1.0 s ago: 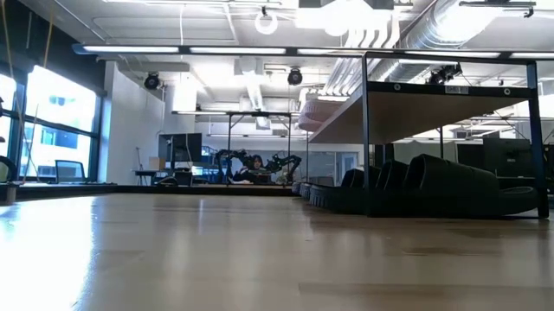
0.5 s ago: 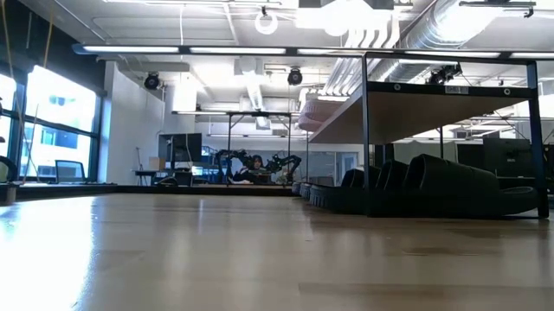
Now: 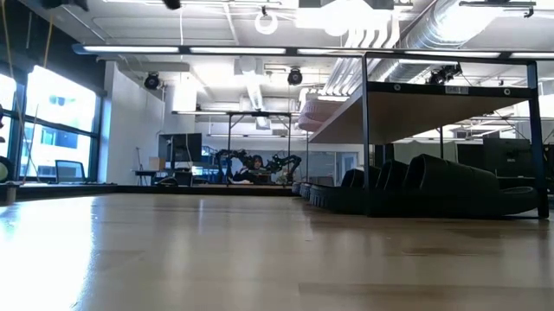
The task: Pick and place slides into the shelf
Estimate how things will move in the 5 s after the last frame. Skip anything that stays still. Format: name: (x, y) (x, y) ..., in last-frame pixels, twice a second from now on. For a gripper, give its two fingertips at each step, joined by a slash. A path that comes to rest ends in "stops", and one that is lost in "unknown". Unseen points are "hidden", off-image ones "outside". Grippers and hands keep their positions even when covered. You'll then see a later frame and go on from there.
robot's left gripper: outside outside outside (150, 6)/(150, 6) (158, 43)/(158, 43) (156, 67)/(156, 67) stops
robot's right gripper: outside outside outside (454, 10)/(454, 10) (450, 34)/(450, 34) (438, 64)/(438, 64) (437, 66)/(437, 66) stops

